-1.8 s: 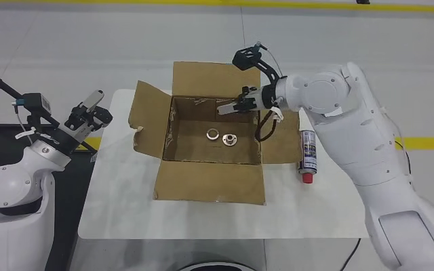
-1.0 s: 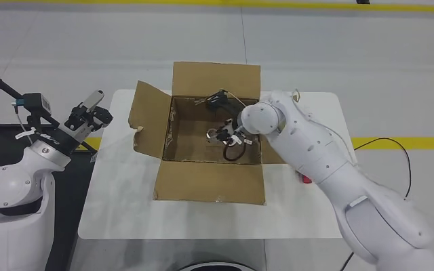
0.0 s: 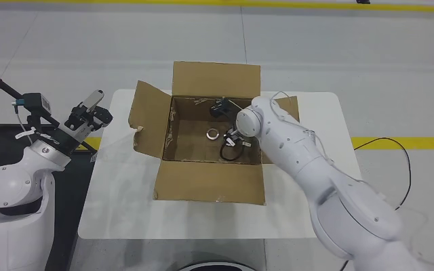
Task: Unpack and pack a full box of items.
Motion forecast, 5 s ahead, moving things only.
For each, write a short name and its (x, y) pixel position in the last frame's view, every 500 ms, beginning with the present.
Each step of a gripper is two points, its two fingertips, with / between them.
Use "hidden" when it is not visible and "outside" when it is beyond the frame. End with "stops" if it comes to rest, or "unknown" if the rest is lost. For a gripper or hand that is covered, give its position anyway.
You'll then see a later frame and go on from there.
metal flange: (230, 140) (229, 140) (223, 127) (236, 100) (293, 103) (329, 129) (328, 136) (329, 140) (330, 142) (330, 145) hidden
robot's right gripper: (222, 141)/(234, 134) (225, 141)/(231, 137) (220, 129)/(225, 126) (229, 95)/(233, 93) (298, 104)/(304, 103) (329, 128)/(336, 129) (327, 133)/(332, 134) (328, 141)/(333, 142) (324, 142)/(337, 145) (314, 110)/(350, 113) (246, 96)/(276, 77)

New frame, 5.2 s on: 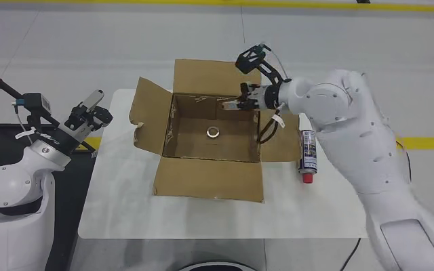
metal ring: (213, 132) (213, 132) (213, 132) (213, 132) (213, 132) (213, 132) (212, 133) (213, 134) (214, 136) (205, 119) (200, 106)
robot's right gripper: (222, 107)/(245, 89) (203, 133)/(224, 118) (204, 135)/(224, 124) (209, 132)/(221, 126) (210, 134)/(222, 128) (210, 130)/(221, 125) (209, 133)/(221, 128) (212, 139)/(222, 133) (217, 134)/(217, 134) (205, 116)/(206, 116) (199, 102)/(199, 102)

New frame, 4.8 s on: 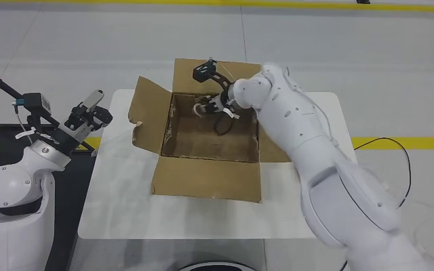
metal ring: (200, 109) (200, 102) (266, 122) (309, 147) (334, 165) (326, 167) stops
robot's right gripper: (201, 108)/(201, 108) (201, 99)/(201, 98) (266, 117)/(267, 117) (341, 143)/(341, 143) (339, 166)/(339, 166) (331, 167)/(332, 167) (323, 167)/(342, 172) (316, 122)/(353, 133) (284, 110)/(301, 119) (266, 111)/(286, 118) (267, 107)/(289, 112)

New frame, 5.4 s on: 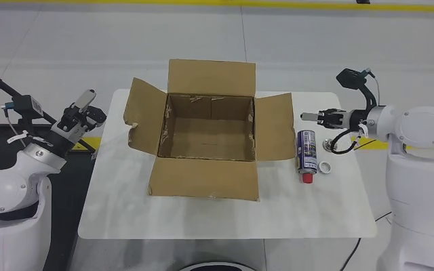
metal ring: (325, 167) (325, 167) (325, 167) (325, 167) (325, 167) (325, 167) (326, 159) (328, 139) (331, 119) (269, 119) (222, 124)
robot's right gripper: (300, 115)/(330, 117) (300, 116)/(330, 117) (322, 135)/(361, 131) (325, 159)/(360, 154) (325, 165)/(344, 163) (323, 166)/(340, 165) (325, 168)/(336, 167) (330, 164)/(331, 164) (333, 117)/(334, 117) (271, 96)/(272, 96) (222, 122)/(223, 122)

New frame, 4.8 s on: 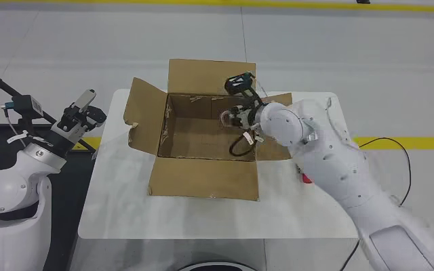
metal flange: hidden (330, 145) (330, 145) (330, 145) hidden (330, 145) (330, 145) (330, 145) (330, 136) (330, 118) (330, 99)
metal ring: (227, 119) (217, 130) (216, 133) stops
robot's right gripper: (229, 116)/(230, 115) (220, 131)/(221, 130) (214, 132)/(222, 127) (206, 131)/(221, 119) (260, 120)/(284, 106) (329, 126)/(361, 125) (324, 139)/(352, 141) (323, 143)/(341, 144) (323, 142)/(338, 144) (330, 137)/(336, 138) (331, 101)/(338, 101)

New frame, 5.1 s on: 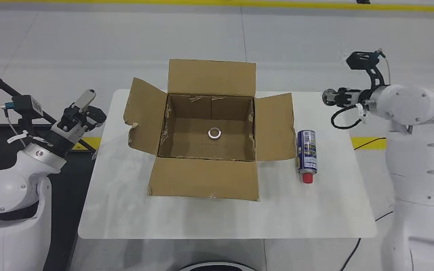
metal flange: (330, 97) (270, 106) (228, 130) (224, 138) stops
robot's right gripper: (328, 96)/(334, 96) (260, 103)/(266, 99) (221, 132)/(226, 128) (222, 139)/(226, 136) (219, 141)/(226, 136) (219, 139)/(231, 129) (229, 115)/(255, 99) (279, 113)/(316, 99) (315, 130)/(355, 129) (297, 151)/(334, 149) (293, 158)/(326, 157)

